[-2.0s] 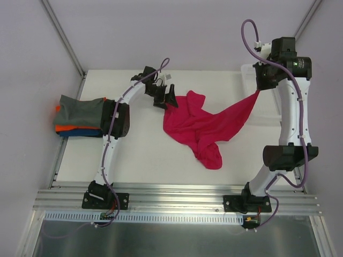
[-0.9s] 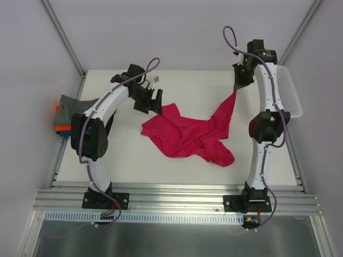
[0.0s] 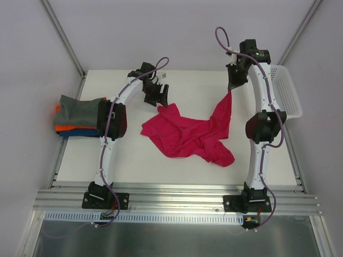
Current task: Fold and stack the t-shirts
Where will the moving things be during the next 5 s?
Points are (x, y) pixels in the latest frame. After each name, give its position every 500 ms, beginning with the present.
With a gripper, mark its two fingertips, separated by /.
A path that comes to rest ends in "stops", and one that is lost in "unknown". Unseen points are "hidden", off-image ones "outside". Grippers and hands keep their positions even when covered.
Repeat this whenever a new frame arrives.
red t-shirt: (191, 134) (191, 134) (191, 134) (191, 134) (191, 134) (190, 133) (189, 128) (194, 108) (196, 100) (188, 111) (183, 111)
robot's left gripper: (156, 105)/(167, 106) (155, 108)/(162, 108) (159, 109)/(163, 109) (160, 110)/(161, 110) (158, 109)/(161, 109) (155, 107)/(156, 107) (150, 104)/(150, 103) (142, 69)/(142, 69) (128, 71)/(129, 71) (104, 69)/(105, 69) (115, 42)/(115, 43)
robot's right gripper: (229, 89)/(229, 89) (228, 89)/(228, 89) (228, 89)/(228, 89) (228, 87)/(228, 87) (227, 86)/(227, 86) (226, 86)/(226, 86) (228, 85)/(228, 85) (250, 63)/(250, 63) (258, 55)/(258, 55) (276, 88)/(276, 88) (274, 50)/(274, 50)

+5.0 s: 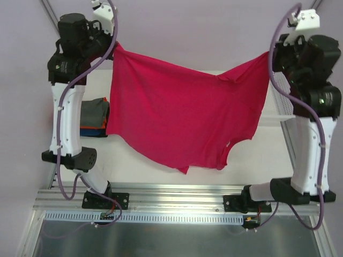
red t-shirt: (183, 110) (208, 91) (207, 107) (193, 127) (198, 116) (193, 109) (191, 105) (194, 103) (199, 116) (203, 145) (193, 145)
robot's left gripper: (115, 42)/(115, 43) (136, 44)/(136, 44) (103, 56)/(104, 57) (113, 64)/(114, 65) (133, 78)/(134, 78) (136, 74)/(136, 75) (134, 76)/(135, 77) (132, 81)/(133, 81) (119, 81)/(120, 81) (104, 111)/(105, 111) (109, 71)/(110, 71)
robot's right gripper: (274, 50)/(274, 50) (272, 48)/(272, 48) (324, 99)/(324, 99) (299, 60)/(299, 60) (253, 47)/(253, 47) (236, 57)/(236, 57) (239, 63)/(239, 63) (240, 74)/(240, 74) (279, 85)/(279, 85) (306, 144)/(306, 144) (295, 78)/(295, 78)

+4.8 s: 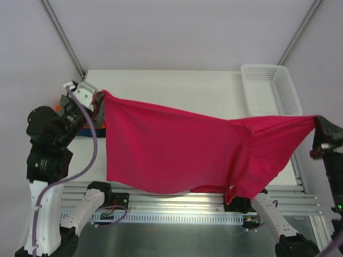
red t-shirt: (196, 149) (188, 135) (183, 127) (182, 125) stops
robot's left gripper: (103, 90)/(104, 90) (127, 78)/(128, 79) (135, 81)/(135, 81) (135, 76)/(136, 76) (137, 69)/(137, 69) (134, 65)/(143, 69) (127, 70)/(137, 81) (136, 80)/(138, 92) (147, 91)/(148, 99) (146, 95)/(148, 102) (143, 95)/(145, 100)
robot's right gripper: (318, 112)/(318, 112) (248, 72)/(248, 72) (235, 70)/(235, 70) (233, 81)/(233, 81) (234, 73)/(234, 73) (237, 70)/(237, 70) (234, 70)/(234, 70) (230, 71)/(230, 71) (230, 72)/(230, 72) stops

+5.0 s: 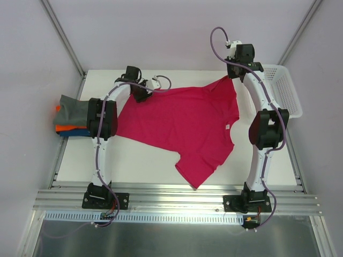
red t-shirt: (182, 124) (182, 124) (182, 123) (190, 117) (211, 119) (211, 123) (199, 126) (190, 127) (186, 124) stops
robot's left gripper: (143, 95)/(145, 100) (141, 96)/(142, 98) (141, 94)/(142, 94) (136, 76)/(136, 76) (134, 85)/(134, 85) (107, 89)/(108, 90) (131, 71)/(132, 71) (140, 80)/(140, 80) (141, 82)/(141, 82) (133, 83)/(133, 84) (134, 81)/(135, 82)
robot's right gripper: (231, 74)/(231, 74) (230, 76)/(230, 76) (230, 76)/(230, 76) (250, 64)/(250, 64) (287, 69)/(287, 69) (330, 110)/(330, 110) (304, 37)/(304, 37) (235, 80)/(235, 80) (231, 84)/(231, 84) (236, 79)/(236, 79) (234, 88)/(234, 88)

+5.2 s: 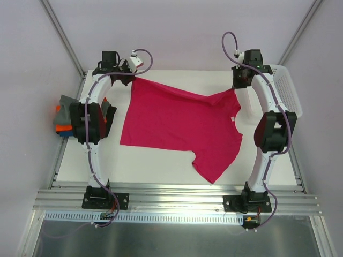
robot's left gripper: (135, 78)/(135, 78) (134, 79)/(134, 80) (134, 85)/(134, 86) (134, 87)/(135, 87) (134, 91)/(134, 92) (134, 95)/(134, 95) (126, 90)/(135, 99) (141, 87)/(151, 90) (141, 110)/(150, 110) (123, 136)/(132, 142) (118, 130)/(128, 137)
robot's right gripper: (233, 88)/(233, 88) (235, 89)/(235, 89) (235, 90)/(235, 90) (236, 94)/(236, 94) (235, 98)/(235, 98) (235, 102)/(235, 102) (226, 110)/(238, 110) (210, 107)/(219, 106) (211, 125)/(220, 125) (212, 161)/(216, 154) (216, 183)/(216, 174)

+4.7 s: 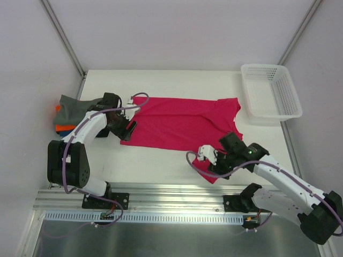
robot's left gripper: (120, 132)/(129, 140) (118, 126)/(127, 133) (118, 122)/(128, 129) (119, 118)/(129, 125) (119, 113)/(129, 120) (120, 112)/(130, 119) (120, 117)/(129, 124) (123, 136)/(130, 137) (120, 143)/(127, 142) (122, 142)/(124, 142) (122, 138)/(122, 138)
robot's right gripper: (216, 176)/(217, 168) (215, 184)/(215, 177) (212, 184)/(211, 178) (210, 186)/(209, 180) (211, 187)/(209, 181) (211, 180)/(211, 179) (210, 155)/(210, 155) (215, 150)/(215, 150) (216, 149)/(216, 149) (217, 148)/(217, 148) (228, 143)/(228, 143)

